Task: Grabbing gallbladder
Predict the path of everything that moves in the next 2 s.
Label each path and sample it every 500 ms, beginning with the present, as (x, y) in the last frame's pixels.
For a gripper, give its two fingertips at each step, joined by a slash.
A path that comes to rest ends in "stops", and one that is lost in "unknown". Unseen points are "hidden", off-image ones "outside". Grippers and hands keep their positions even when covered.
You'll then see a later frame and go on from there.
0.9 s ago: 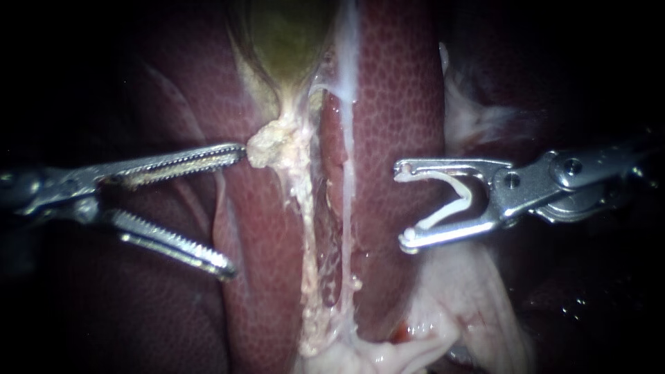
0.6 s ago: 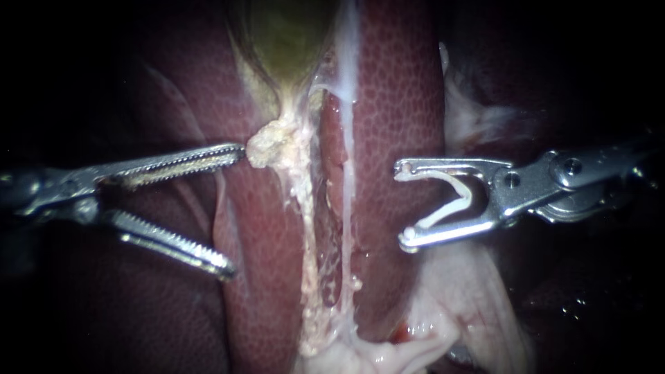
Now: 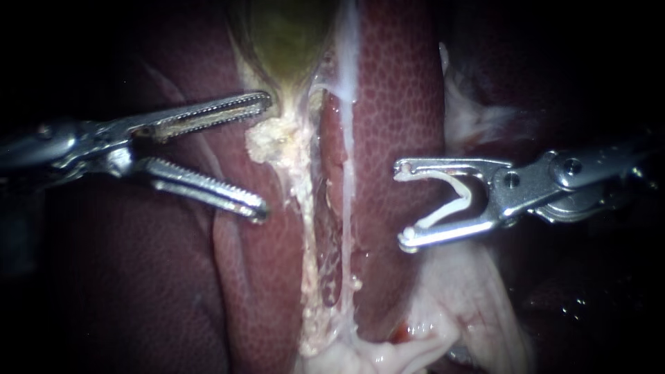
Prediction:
left gripper: (270, 100)/(266, 215) (281, 109)/(277, 218) (289, 115)/(295, 193) (291, 140)/(297, 160) (264, 129)/(268, 135)

